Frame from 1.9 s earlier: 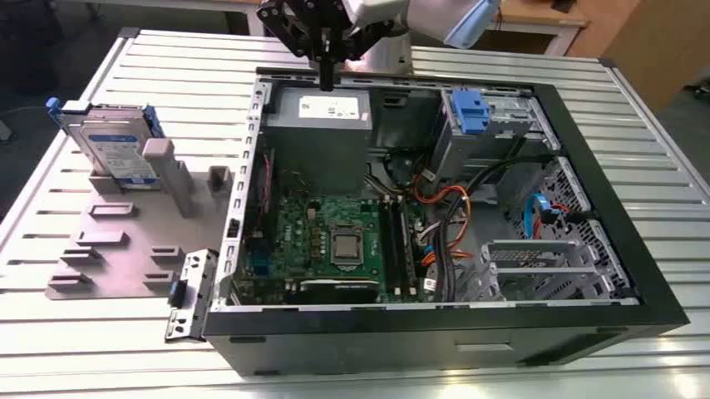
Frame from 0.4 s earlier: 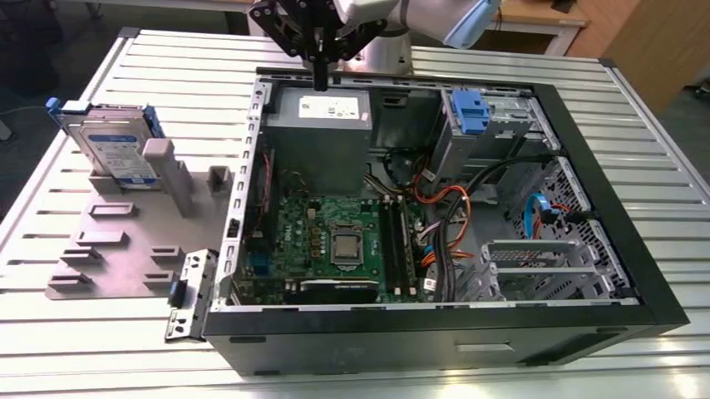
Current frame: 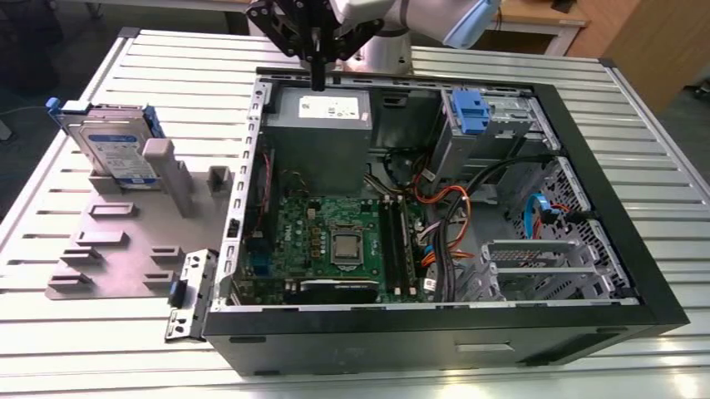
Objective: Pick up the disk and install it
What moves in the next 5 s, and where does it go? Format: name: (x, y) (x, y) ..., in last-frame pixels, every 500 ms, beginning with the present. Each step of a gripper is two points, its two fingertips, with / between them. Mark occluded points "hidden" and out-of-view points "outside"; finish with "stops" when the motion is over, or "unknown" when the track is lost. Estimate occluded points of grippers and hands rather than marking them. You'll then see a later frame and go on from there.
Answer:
gripper: (319, 87)/(318, 87) (314, 87)/(313, 87) (306, 87)/(305, 87) (298, 87)/(297, 87) (289, 87)/(289, 87) (279, 87)/(279, 87) (269, 88)/(269, 88) (259, 88)/(259, 88) (250, 88)/(249, 88) (244, 88)/(244, 88) (240, 88)/(239, 88)

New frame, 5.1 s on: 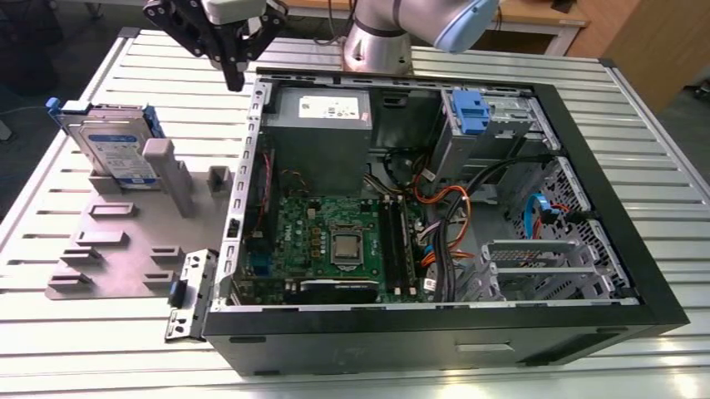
gripper: (239, 88)/(238, 88) (232, 89)/(231, 89) (223, 90)/(222, 90) (215, 92)/(214, 91) (205, 93)/(205, 93) (195, 94)/(194, 94) (185, 95)/(184, 95) (175, 95)/(174, 95) (164, 95)/(164, 95) (153, 95)/(152, 95) (144, 95)/(143, 95)

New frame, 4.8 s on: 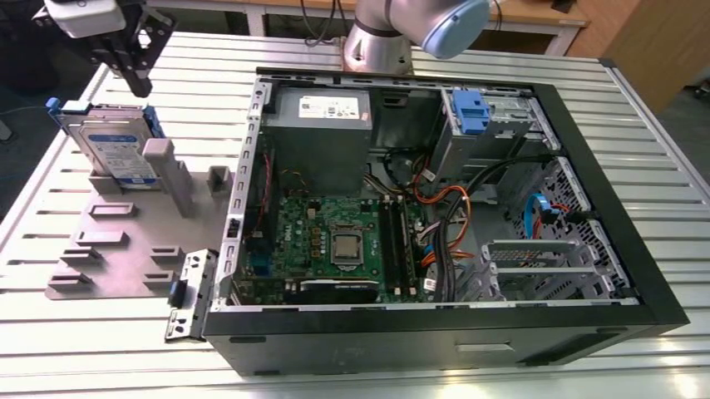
gripper: (147, 95)/(146, 95) (140, 96)/(139, 96) (136, 96)/(135, 96) (135, 96)/(135, 96) (135, 97)/(135, 97) (134, 99)/(134, 99) (129, 100)/(129, 100) (123, 102)/(122, 102) (117, 104)/(116, 104) (112, 106)/(111, 106) (108, 108)/(107, 108)

